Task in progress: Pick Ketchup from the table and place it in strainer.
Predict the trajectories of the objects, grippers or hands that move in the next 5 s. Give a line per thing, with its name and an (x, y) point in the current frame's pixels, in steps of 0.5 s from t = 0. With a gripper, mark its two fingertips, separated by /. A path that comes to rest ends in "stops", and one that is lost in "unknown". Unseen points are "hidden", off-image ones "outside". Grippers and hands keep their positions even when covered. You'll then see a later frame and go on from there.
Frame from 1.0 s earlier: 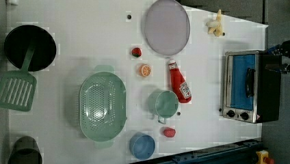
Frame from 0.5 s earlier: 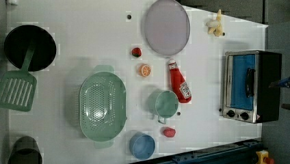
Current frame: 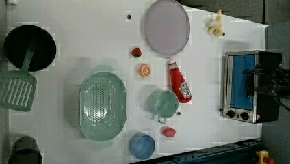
red ketchup bottle: (179, 84) (179, 84) (179, 84) (179, 84) (180, 83) (181, 80) (189, 82) (218, 85) (214, 80) (167, 94) (127, 103)
black robot gripper: (244, 72)/(255, 89) (209, 83)/(215, 83) (198, 86)/(205, 86) (185, 91)/(195, 91) (177, 91)/(189, 91) (173, 90)/(187, 91) (181, 93)/(195, 94) (208, 98)/(223, 98) (201, 94)/(220, 96) (154, 108)/(172, 110) (113, 117)/(131, 118)

